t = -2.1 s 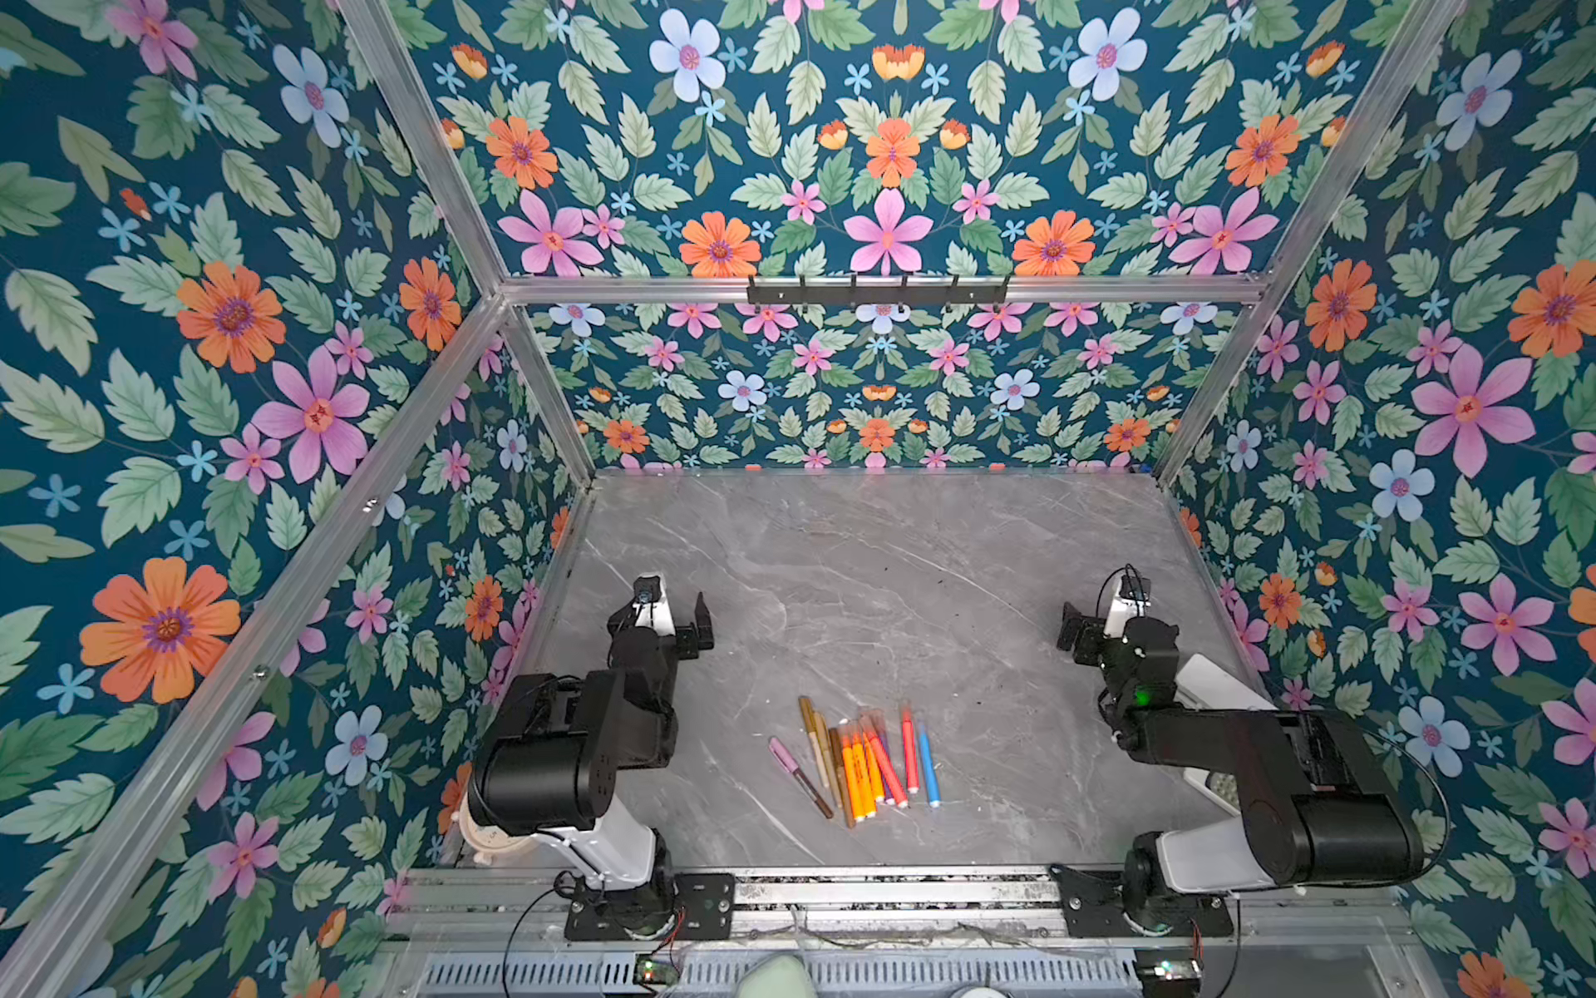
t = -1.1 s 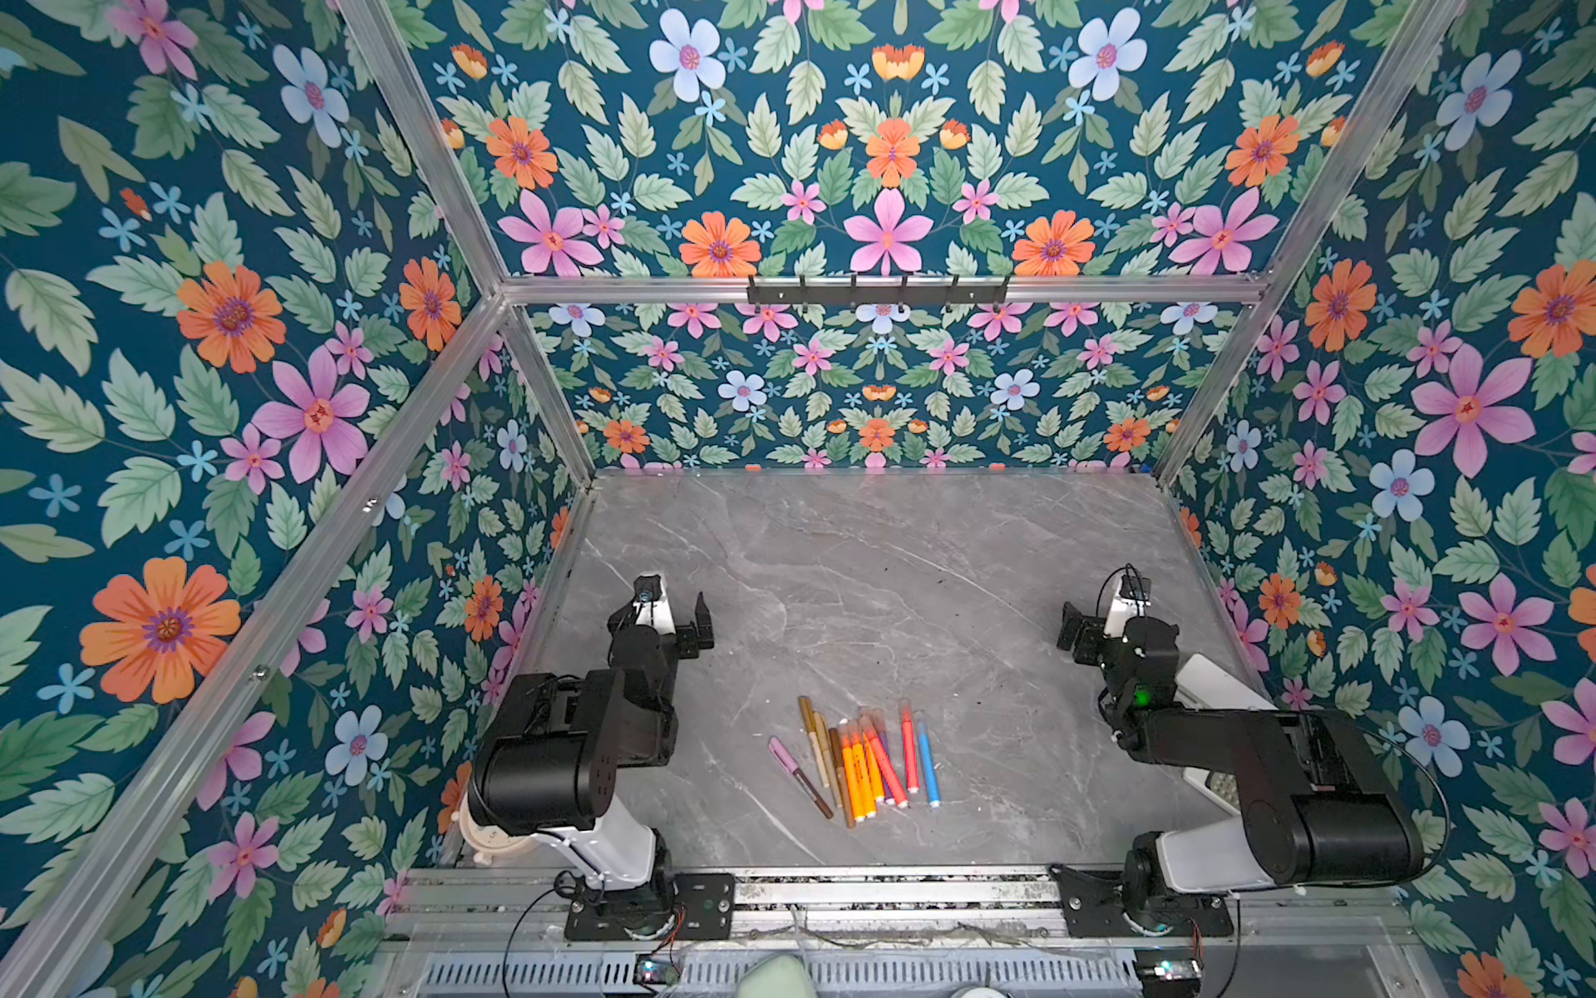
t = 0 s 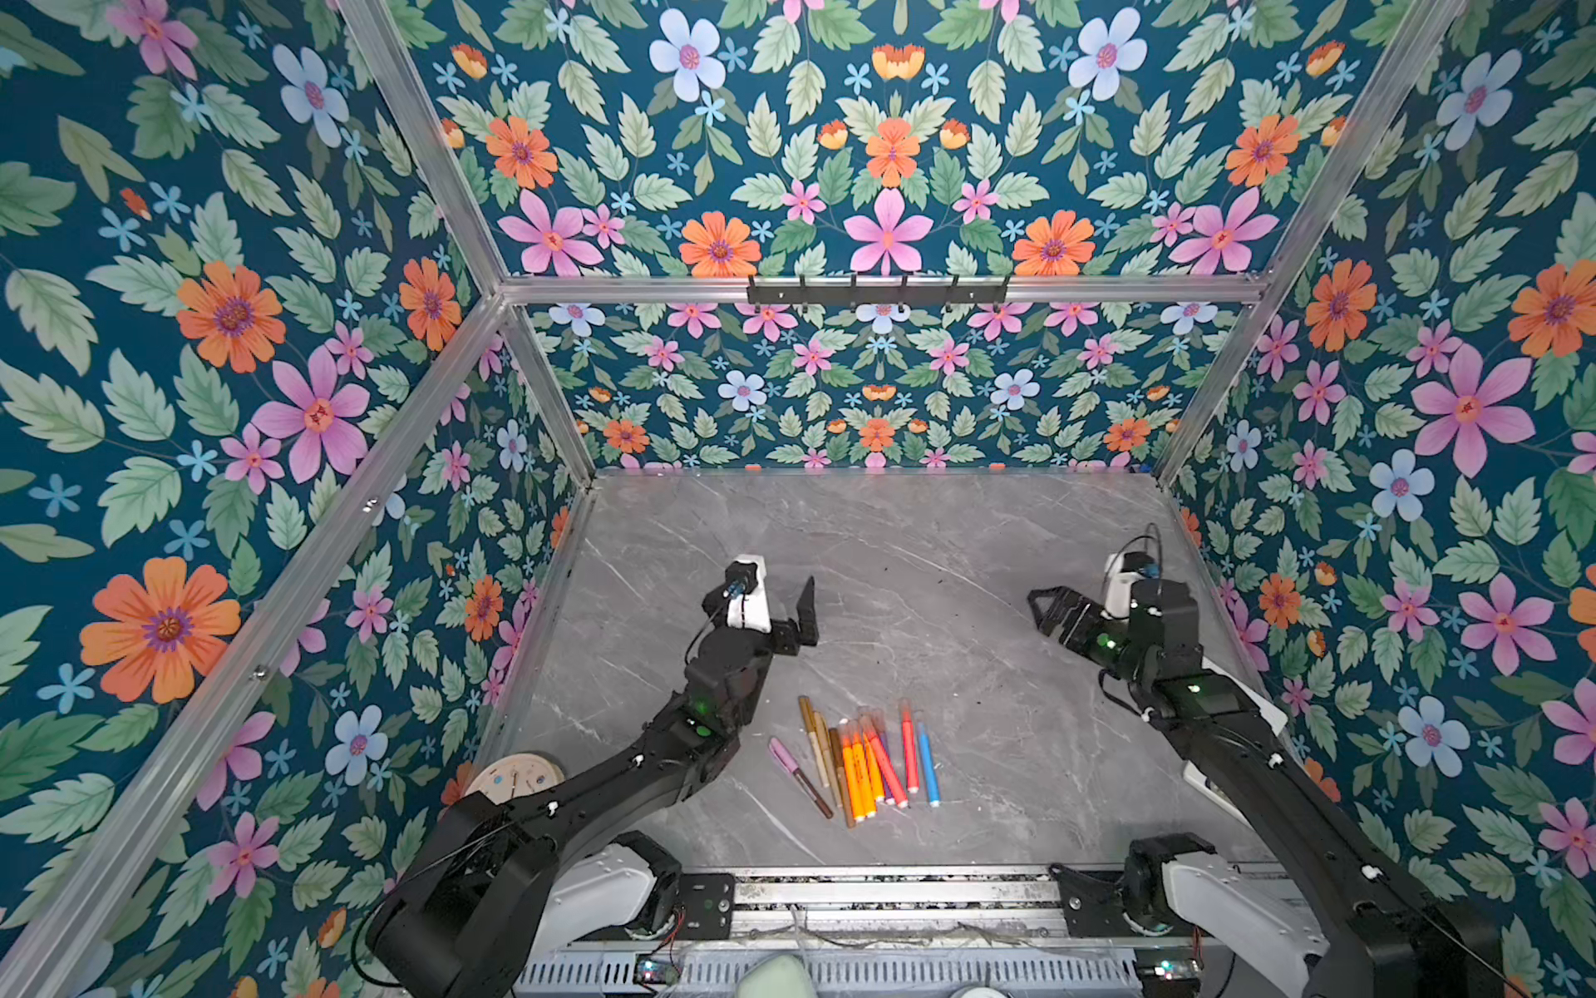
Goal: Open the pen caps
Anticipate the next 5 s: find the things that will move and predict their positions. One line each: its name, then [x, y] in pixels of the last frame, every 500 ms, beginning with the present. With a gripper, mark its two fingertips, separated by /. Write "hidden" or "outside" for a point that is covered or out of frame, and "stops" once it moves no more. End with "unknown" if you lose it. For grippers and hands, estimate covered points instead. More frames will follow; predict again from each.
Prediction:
red marker pen: [885, 763] [885, 763] [885, 763] hidden hidden hidden [916, 740] [931, 714] stops
translucent pen cap: [865, 719] [865, 719] hidden hidden hidden hidden hidden [915, 673] stops
robot's left gripper: [742, 574]/[807, 580] [712, 629]/[776, 624] [720, 619]/[783, 617] [714, 629]/[778, 628] [708, 630]/[772, 627] [710, 630]/[774, 629] [787, 629]/[840, 634] [843, 631]/[885, 631] [878, 634]/[911, 634] [896, 650]/[917, 649] [903, 654]/[916, 654]
robot's right gripper: [1031, 593]/[1077, 618] [878, 739]/[923, 718] [862, 774]/[895, 754] [883, 789]/[908, 776] [884, 789]/[903, 780] [889, 776]/[896, 773] [923, 752]/[931, 749] [937, 741]/[944, 739] [927, 739]/[935, 737] [919, 723]/[926, 721] [922, 721]/[929, 719]

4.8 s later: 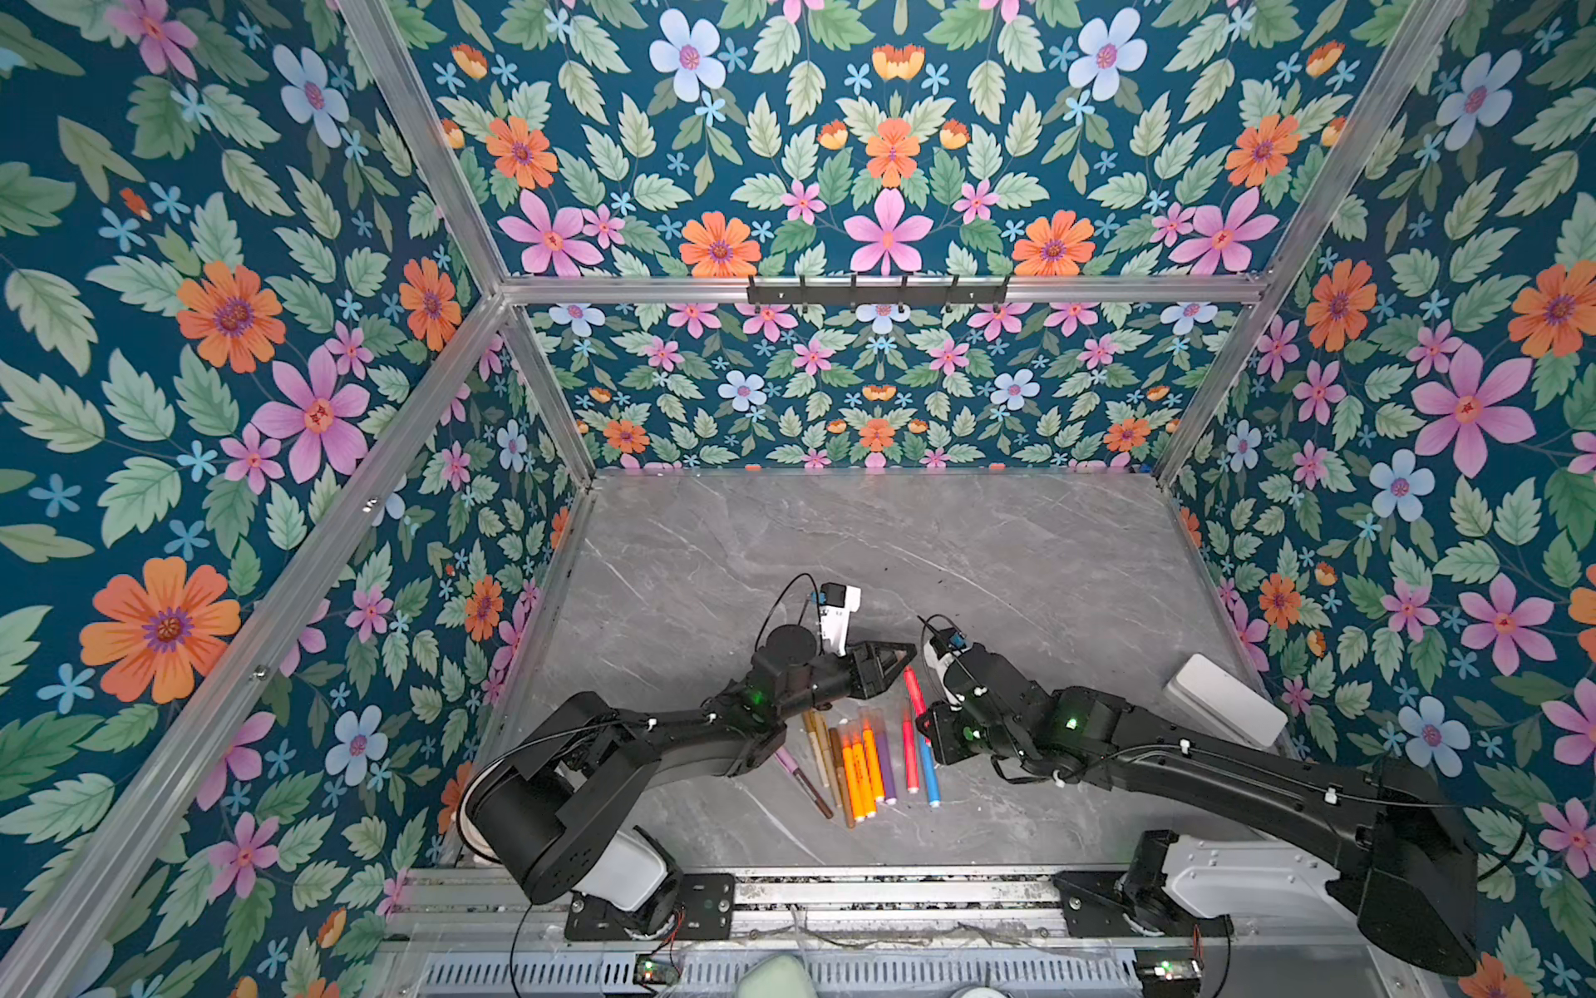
red marker pen: [923, 711] [923, 711] [923, 708] [923, 704] [913, 699] [904, 711] [895, 724] [925, 714] [997, 681] [1010, 683] [1019, 675]
translucent pen cap: [908, 666] [910, 666] [913, 664] [914, 661] [901, 644] [867, 610] [833, 576] hidden hidden hidden hidden
robot's left gripper: [901, 651]/[915, 651] [909, 656]/[915, 656] [915, 655]/[918, 655] [917, 656]/[920, 656] [895, 635]/[898, 634] [869, 621]/[871, 619] [833, 571]/[836, 569] [780, 560]/[785, 557] [766, 617]/[772, 616] [766, 617]/[772, 617] [762, 619]/[785, 620]
robot's right gripper: [920, 723]/[927, 721] [922, 721]/[929, 719] [914, 724]/[936, 717] [918, 717]/[921, 716] [904, 705]/[911, 703] [887, 689]/[894, 687] [897, 738]/[904, 736] [925, 732]/[932, 730] [992, 699]/[1000, 700] [1008, 704]/[1016, 704] [1010, 700]/[1018, 701]

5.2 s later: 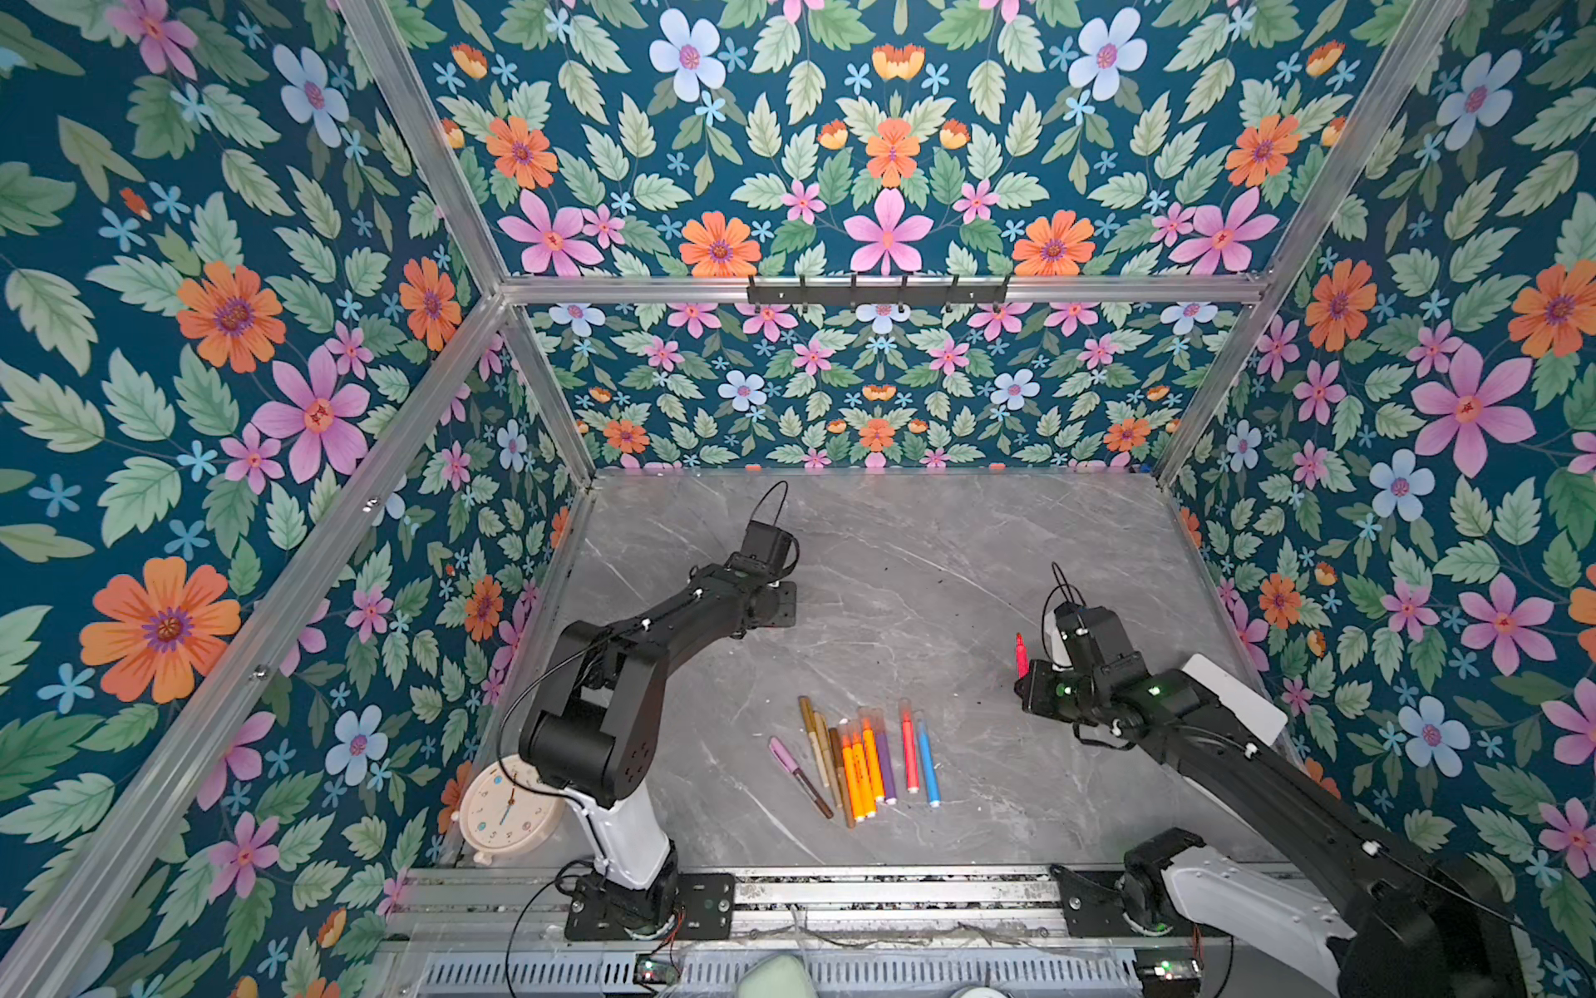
red marker pen: [1022, 669] [1021, 634] [1019, 607] stops
robot's right gripper: [1018, 687]/[1026, 689] [1027, 629]/[1035, 632] [1018, 620]/[1026, 623] [1012, 623]/[1019, 624] [1003, 621]/[1022, 625] [998, 604]/[1020, 607] [915, 731]/[937, 725] [894, 752]/[916, 747] [897, 761]/[914, 758] [895, 774]/[912, 771] [907, 762]/[914, 761]

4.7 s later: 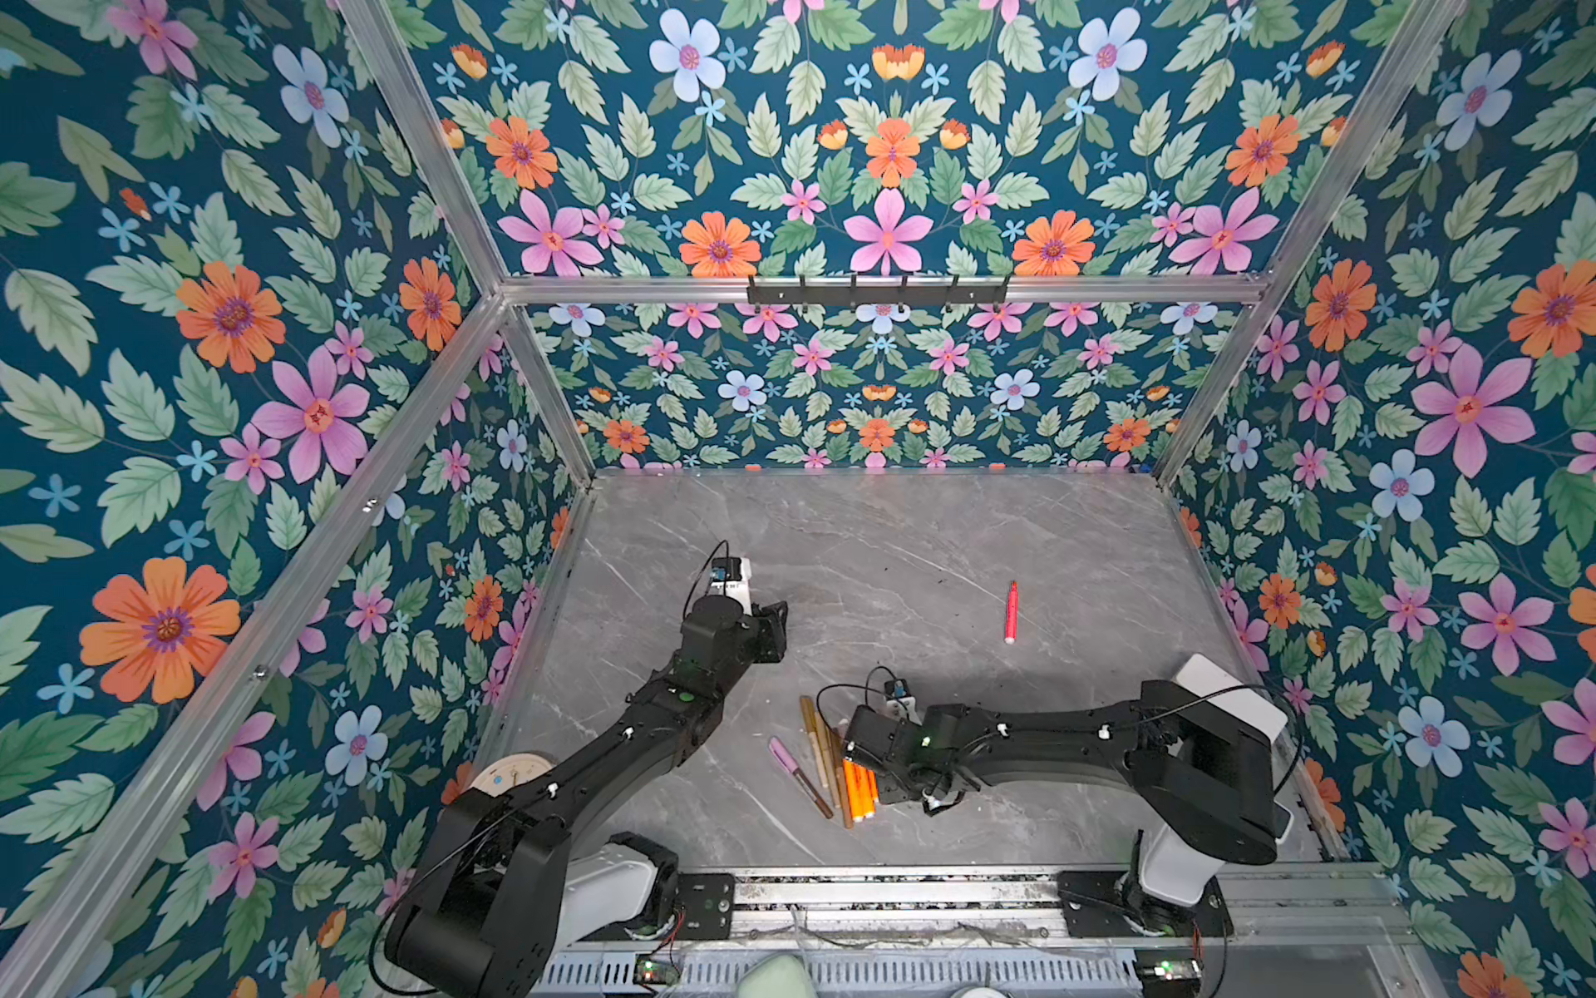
coral pink marker pen: hidden [955, 684] [949, 694] [948, 698] [950, 691] [950, 691] [948, 690] [943, 689] [933, 680] [917, 663] [904, 655]
translucent pen cap: hidden [948, 641] [939, 649] [936, 651] [938, 647] [939, 648] [939, 649] [936, 649] [928, 640] [912, 623] [899, 614]
robot's left gripper: [759, 609]/[786, 608] [776, 609]/[828, 617] [858, 605]/[880, 604] [911, 624]/[916, 620] [938, 630]/[950, 633] [945, 639]/[949, 640] [947, 640]/[951, 641] [944, 639]/[948, 641] [943, 636]/[947, 638] [921, 608]/[925, 609] [910, 601]/[914, 601]
robot's right gripper: [901, 774]/[910, 772] [919, 724]/[927, 722] [947, 725]/[952, 723] [952, 728]/[958, 726] [948, 711]/[953, 709] [950, 714]/[956, 712] [946, 714]/[963, 708] [931, 704]/[946, 699] [931, 701]/[937, 699] [911, 682]/[918, 680] [897, 677]/[904, 675]

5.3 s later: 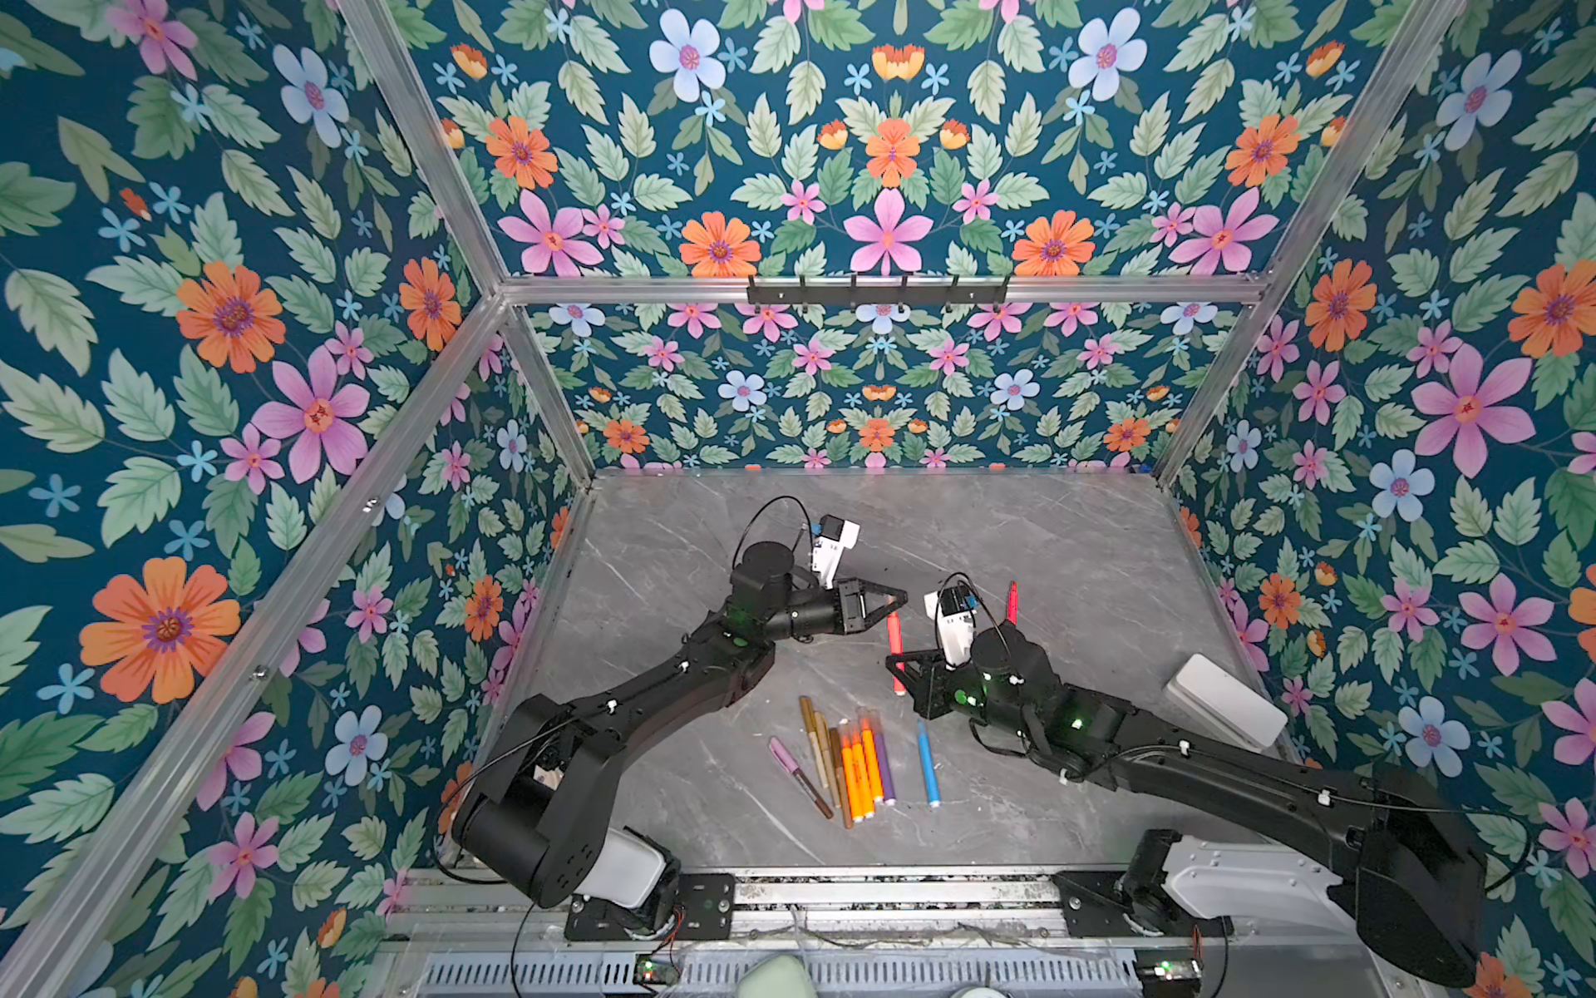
coral pink marker pen: [898, 651] [910, 724] [934, 724] [950, 724] [949, 724] [948, 724] [949, 724] [951, 724] [962, 718] [991, 702] [1035, 669]
translucent pen cap: [893, 609] [869, 535] [823, 531] hidden hidden hidden hidden hidden hidden hidden [781, 619]
robot's left gripper: [900, 591]/[904, 591] [884, 517]/[888, 517] [790, 548]/[796, 546] [745, 605]/[753, 603] [753, 615]/[760, 614] [759, 616]/[768, 614] [758, 616]/[771, 613] stops
robot's right gripper: [891, 671]/[897, 669] [901, 740]/[907, 738] [934, 740]/[941, 738] [947, 740]/[954, 738] [950, 743]/[957, 741] [944, 739]/[951, 737] [944, 738]/[952, 737] [946, 737]/[953, 736] [947, 738]/[954, 737] [964, 728]/[971, 728] [1056, 678]/[1062, 683]

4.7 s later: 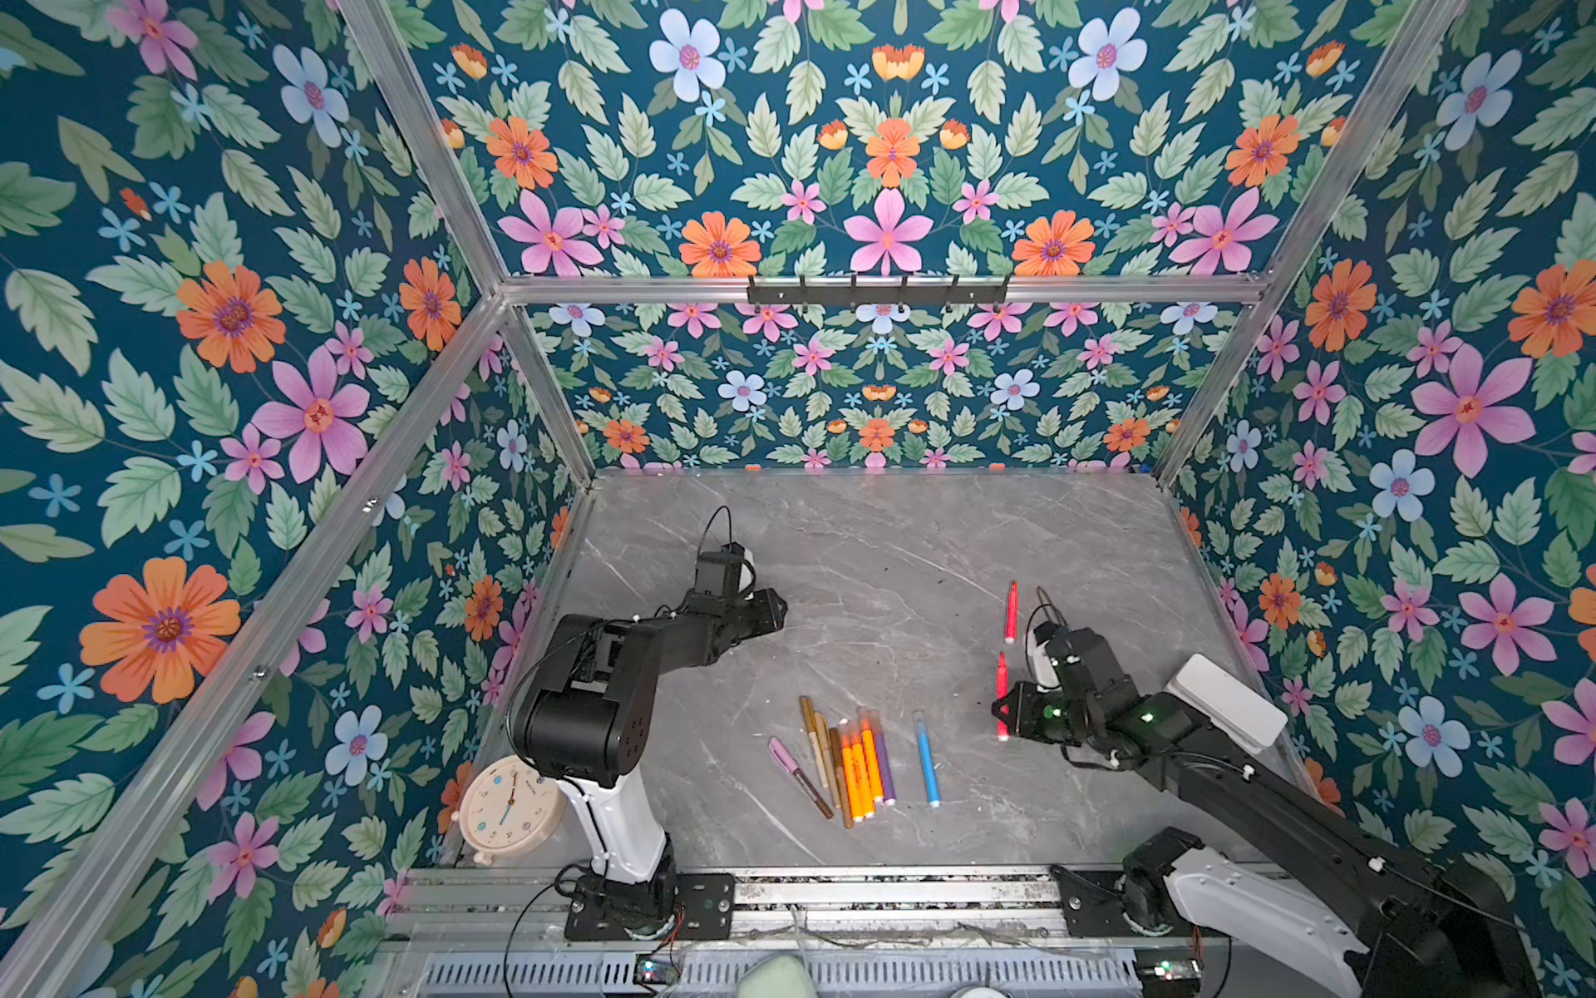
coral pink marker pen: [1002, 696] [1057, 651] [1047, 633] [1038, 619] [1032, 614] [1030, 614] [1035, 619] [1030, 621] stops
robot's right gripper: [994, 709]/[1001, 710] [1048, 658]/[1054, 663] [1039, 642]/[1045, 646] [1032, 622]/[1037, 626] [1025, 619]/[1034, 626] [1015, 610]/[1035, 626] [1008, 602]/[1036, 624] [1005, 601]/[1038, 622] [999, 606]/[1031, 626] [995, 603]/[1025, 623] [1004, 623]/[1039, 642]

